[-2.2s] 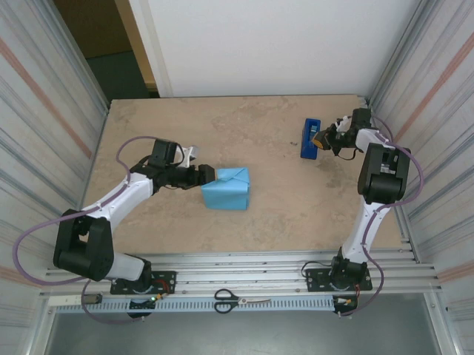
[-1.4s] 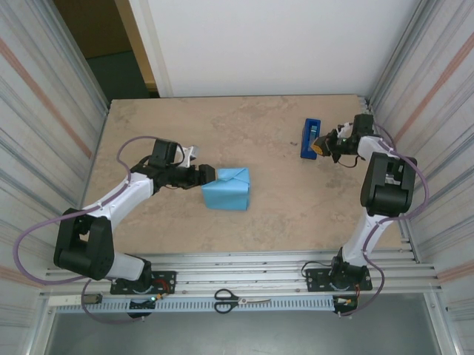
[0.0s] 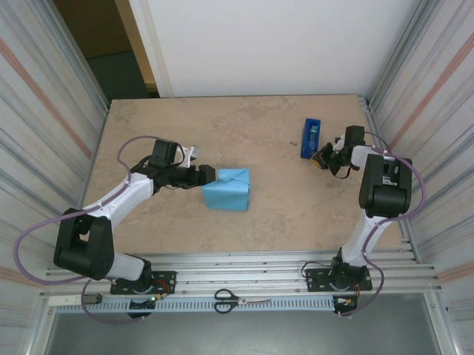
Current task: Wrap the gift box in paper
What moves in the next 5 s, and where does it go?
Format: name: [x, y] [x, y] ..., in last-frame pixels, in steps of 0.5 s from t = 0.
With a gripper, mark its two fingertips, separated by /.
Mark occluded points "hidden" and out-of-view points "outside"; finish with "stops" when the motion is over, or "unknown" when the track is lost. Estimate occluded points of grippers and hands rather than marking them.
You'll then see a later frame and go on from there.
strip of clear tape: [312, 156] [312, 162] [291, 166] [256, 169] [220, 171] [224, 176] stops
robot's left gripper: [205, 181]/[217, 178] [205, 181]/[217, 178] [205, 181]/[217, 178] [206, 181]/[217, 178] [206, 181]/[217, 178] [206, 181]/[218, 178] [206, 181]/[218, 178] [205, 180]/[217, 177] [209, 168]/[209, 168] [223, 171]/[223, 171] [226, 174]/[226, 174]
robot's right gripper: [312, 160]/[313, 160] [313, 164]/[314, 164] [302, 158]/[302, 158] [258, 157]/[258, 157] [223, 176]/[223, 176] [227, 182]/[227, 182] stops

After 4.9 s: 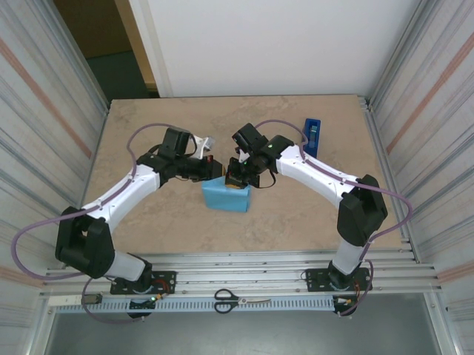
gift box in blue paper: [226, 190] [226, 190] [226, 190] [226, 190] [227, 190] [227, 190] [227, 190] [227, 190] [227, 190] [227, 189] [229, 181]
strip of clear tape: [226, 177] [226, 177] [226, 177] [226, 177] [227, 177] [227, 177] [227, 177] [227, 177] [227, 177] [227, 177] [229, 162]
robot's left gripper: [226, 173]/[226, 173] [226, 177]/[226, 177] [226, 177]/[226, 177] [226, 176]/[226, 176] [228, 176]/[228, 176] [228, 176]/[228, 176] [228, 177]/[228, 177] [226, 176]/[229, 176] [192, 187]/[206, 190] [193, 195]/[210, 202] [205, 179]/[217, 182]
robot's right gripper: [228, 185]/[228, 185] [228, 185]/[228, 186] [226, 184]/[229, 185] [225, 181]/[233, 184] [227, 179]/[227, 179] [228, 183]/[228, 183] [230, 186]/[231, 186] [242, 175]/[254, 176] [262, 201]/[277, 194] [252, 205]/[269, 192] [246, 185]/[259, 177]

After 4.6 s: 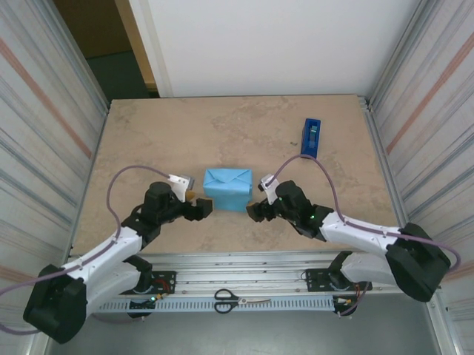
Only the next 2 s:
gift box in blue paper: [227, 189] [229, 178] [231, 157] stops
strip of clear tape: [227, 177] [229, 156] hidden hidden hidden
robot's left gripper: [195, 194]/[212, 201] [207, 172]/[219, 174] [193, 166]/[207, 163] [148, 177]/[169, 172] [136, 175]/[158, 173]
robot's right gripper: [249, 204]/[265, 191] [246, 177]/[258, 171] [271, 159]/[290, 157] [330, 180]/[352, 186] [316, 166]/[338, 168]

